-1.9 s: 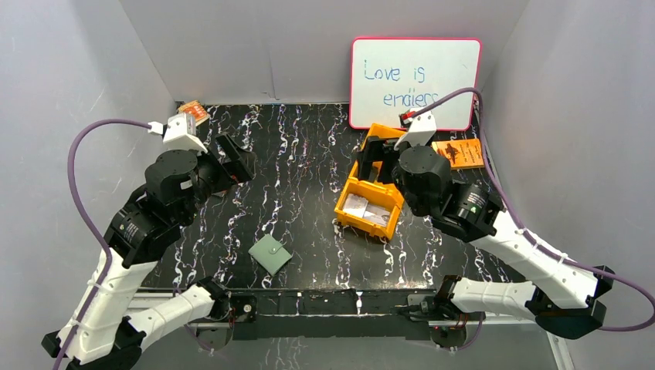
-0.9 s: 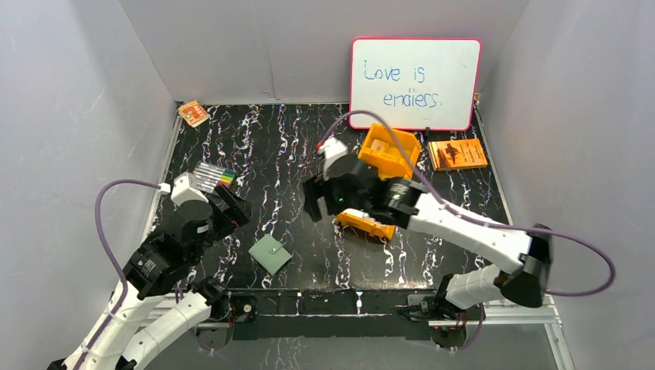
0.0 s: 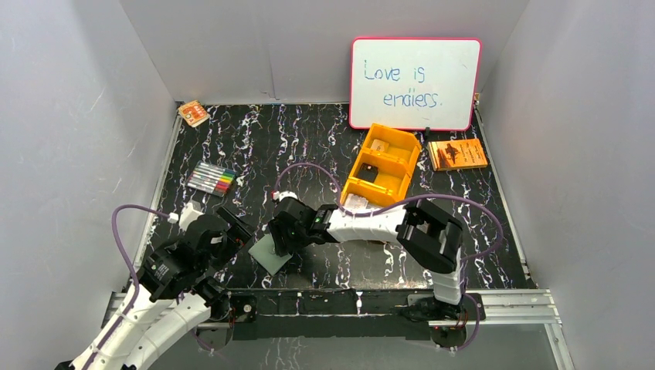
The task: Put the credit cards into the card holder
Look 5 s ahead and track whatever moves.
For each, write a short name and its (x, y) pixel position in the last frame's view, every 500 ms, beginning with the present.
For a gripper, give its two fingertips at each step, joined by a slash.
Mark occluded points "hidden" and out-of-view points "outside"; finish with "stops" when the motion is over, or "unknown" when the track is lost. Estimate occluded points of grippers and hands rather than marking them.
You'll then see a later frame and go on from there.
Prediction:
green card holder: (270, 253) (275, 253) (291, 252) (301, 250) (301, 250) (302, 250) (302, 250) (303, 249) (308, 245) stops
robot's left gripper: (234, 249)/(254, 227) (238, 255)/(259, 233) (254, 259)/(273, 244) (275, 245)/(285, 238) (291, 244)/(293, 242) (293, 246)/(294, 245) (293, 246)/(294, 245) (293, 246)/(294, 245) stops
robot's right gripper: (277, 252)/(293, 245) (283, 253)/(289, 251) (308, 252)/(313, 252) (309, 244)/(320, 240) (307, 242)/(316, 239) (302, 248)/(313, 244) (301, 250)/(316, 242) (303, 247)/(316, 241) (307, 244)/(315, 240) (311, 240)/(311, 240) (313, 239)/(313, 239)

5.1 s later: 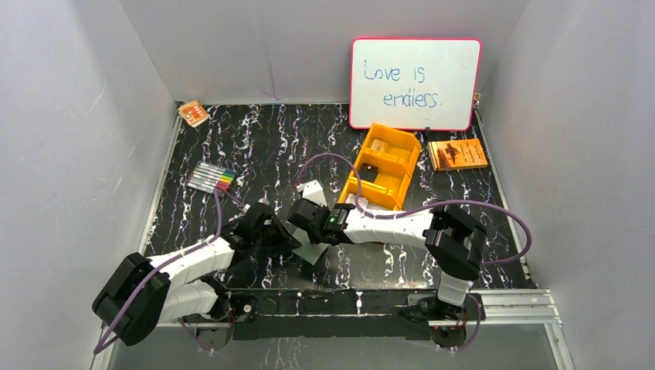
green card holder: (310, 244) (307, 247) (302, 250) (300, 253) (303, 254) (311, 253) (306, 254) (306, 254) (308, 255) (317, 257) (321, 257)
robot's left gripper: (298, 245)/(299, 244) (290, 248)/(301, 241) (281, 247)/(299, 234) (278, 252)/(297, 238) (280, 255)/(296, 244) (289, 250)/(305, 241) (289, 250)/(305, 242) (290, 249)/(306, 242) (287, 252)/(304, 244) stops
robot's right gripper: (318, 232)/(318, 232) (317, 231)/(317, 231) (311, 240)/(311, 240) (307, 239)/(307, 239) (327, 245)/(327, 245) (344, 256)/(353, 256) (321, 244)/(332, 242) (302, 258)/(325, 251) (331, 257)/(334, 257) (341, 261)/(342, 261) (343, 263)/(344, 263)

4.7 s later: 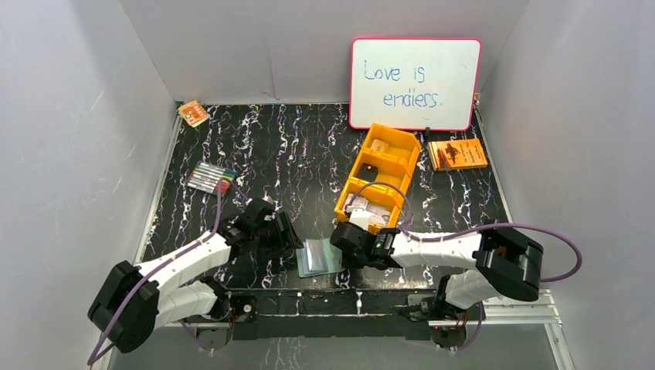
robot's left gripper: (284, 254)/(302, 246) (290, 255)/(306, 246) (296, 251)/(311, 243) (315, 252)/(329, 248) (322, 254)/(332, 251) (323, 253)/(333, 251) (317, 252)/(333, 247) (304, 248)/(324, 240) (297, 258)/(319, 247) (300, 258)/(322, 247) (309, 256)/(330, 246)

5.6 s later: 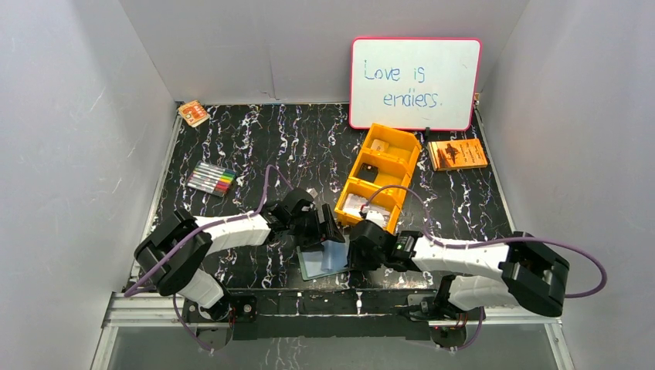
robot's left gripper: (325, 248)/(344, 240) (327, 247)/(346, 239) (327, 246)/(346, 238) (324, 245)/(344, 237) (322, 248)/(342, 240) (320, 243)/(342, 234) (327, 239)/(349, 230) (334, 239)/(354, 230) (312, 228)/(334, 219) (288, 256)/(309, 247) (295, 257)/(308, 252)
robot's right gripper: (346, 264)/(355, 265) (338, 260)/(346, 258) (324, 260)/(340, 259) (334, 258)/(340, 258) (344, 253)/(357, 253) (327, 254)/(343, 248) (319, 256)/(334, 250) (342, 256)/(356, 252) (329, 260)/(342, 256) (313, 256)/(323, 256) (322, 258)/(328, 259)

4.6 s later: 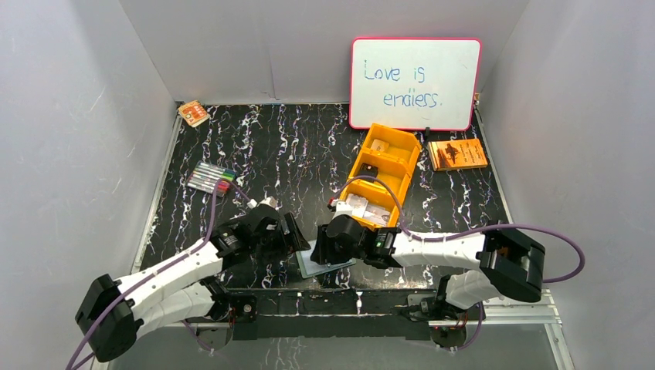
green card holder: (324, 256) (325, 255) (328, 254) (333, 254) (336, 254) stops
robot's left gripper: (287, 255)/(309, 246) (293, 258)/(307, 253) (300, 250)/(311, 246) (301, 247)/(311, 244) (301, 243)/(311, 240) (307, 242)/(318, 236) (311, 250)/(325, 244) (315, 251)/(328, 246) (323, 249)/(335, 245) stops
robot's right gripper: (312, 257)/(323, 255) (321, 258)/(327, 259) (330, 249)/(334, 249) (330, 254)/(333, 254) (331, 249)/(336, 249) (347, 256)/(350, 256) (343, 256)/(344, 256) (342, 256)/(343, 256) (342, 255)/(343, 256) (345, 257)/(349, 257) (349, 256)/(360, 256)

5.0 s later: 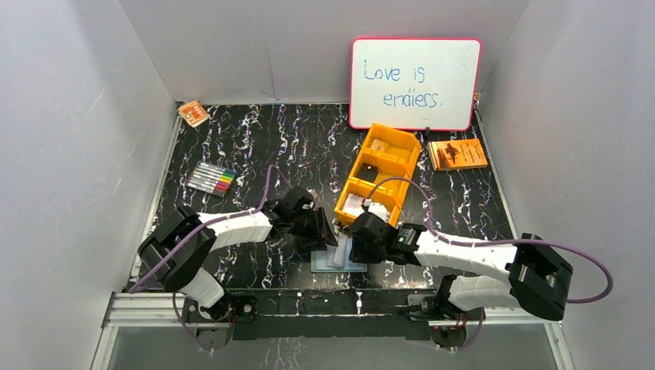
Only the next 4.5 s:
green card holder: (339, 256) (339, 256) (339, 256) (339, 256) (339, 257) (339, 257) (339, 257) (335, 257) (327, 257) (323, 258)
robot's left gripper: (327, 248)/(337, 244) (329, 248)/(338, 244) (329, 248)/(338, 244) (324, 248)/(335, 244) (309, 245)/(328, 239) (297, 251)/(317, 243) (283, 250)/(305, 240) (272, 255)/(293, 243) (267, 260)/(289, 248) (265, 254)/(289, 243)
robot's right gripper: (350, 257)/(359, 257) (338, 256)/(357, 254) (335, 256)/(350, 255) (345, 254)/(345, 254) (342, 254)/(342, 254) (328, 259)/(331, 259) (312, 252)/(328, 249) (327, 254)/(343, 253) (319, 254)/(334, 254) (318, 236)/(336, 236)

